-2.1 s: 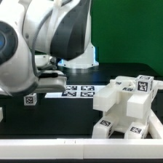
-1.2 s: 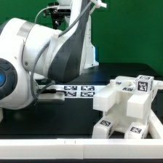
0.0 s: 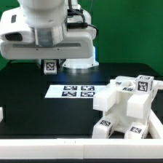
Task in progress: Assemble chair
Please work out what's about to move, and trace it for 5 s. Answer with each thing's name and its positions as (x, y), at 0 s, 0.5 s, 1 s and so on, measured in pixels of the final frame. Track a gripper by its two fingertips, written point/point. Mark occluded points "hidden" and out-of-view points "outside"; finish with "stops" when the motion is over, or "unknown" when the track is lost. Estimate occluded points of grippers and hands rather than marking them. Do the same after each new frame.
white tagged cube nut: (50, 66) (77, 59) (98, 53) (105, 60) (109, 66) (111, 71) (113, 76) (113, 77) stops
gripper: (44, 67)/(56, 66) (61, 62)/(73, 61) (91, 52)/(104, 52) (99, 59)/(112, 59) (103, 64)/(116, 64) (108, 69)/(121, 69) (107, 73)/(120, 73) (106, 76)/(119, 76) (101, 76)/(124, 76) (98, 73)/(128, 73) (98, 71)/(128, 71)

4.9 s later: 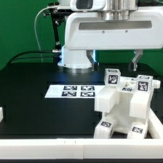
white tagged cube nut: (113, 77) (113, 77) (112, 77) (112, 78) (112, 78) (113, 80) (112, 80) stops
white chair assembly: (126, 108) (126, 108) (126, 108) (126, 109) (127, 109) (130, 109) stops
gripper: (98, 70)/(129, 70) (97, 75)/(127, 75) (106, 75)/(119, 76) (107, 74)/(118, 77) (109, 75)/(116, 78) (111, 76)/(113, 79) (110, 75)/(115, 81) (98, 77)/(122, 82) (95, 79)/(126, 80) (100, 80)/(118, 80) (103, 80)/(114, 82)

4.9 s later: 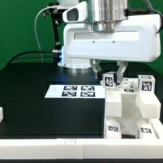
white tagged cube nut: (111, 80) (113, 81) (114, 81) (114, 82) (113, 82) (113, 82) (111, 82) (114, 82) stops
gripper: (103, 80)/(115, 81) (106, 80)/(110, 84) (108, 81)/(108, 84) (104, 80)/(123, 85) (101, 81)/(130, 83) (108, 82)/(125, 84) (112, 83)/(119, 85) (118, 83)/(119, 87) (111, 82)/(124, 89) (106, 82)/(130, 86) (108, 83)/(125, 85)

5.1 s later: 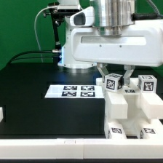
gripper: (110, 83)/(122, 85) (114, 83)/(120, 87) (118, 84)/(118, 88) (105, 83)/(121, 89) (103, 85)/(127, 90) (109, 87)/(117, 89) (113, 86)/(113, 90) (113, 85)/(112, 91) (106, 83)/(124, 90) (105, 85)/(124, 89) (112, 86)/(117, 89)

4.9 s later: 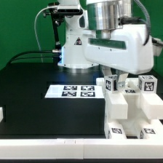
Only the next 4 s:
gripper: (112, 86)/(118, 88) (116, 86)/(114, 89) (116, 86)/(113, 89) (110, 82)/(123, 90) (101, 84)/(126, 89) (108, 86)/(118, 88) (109, 85)/(112, 89) (113, 85)/(110, 88) (114, 83)/(109, 91)

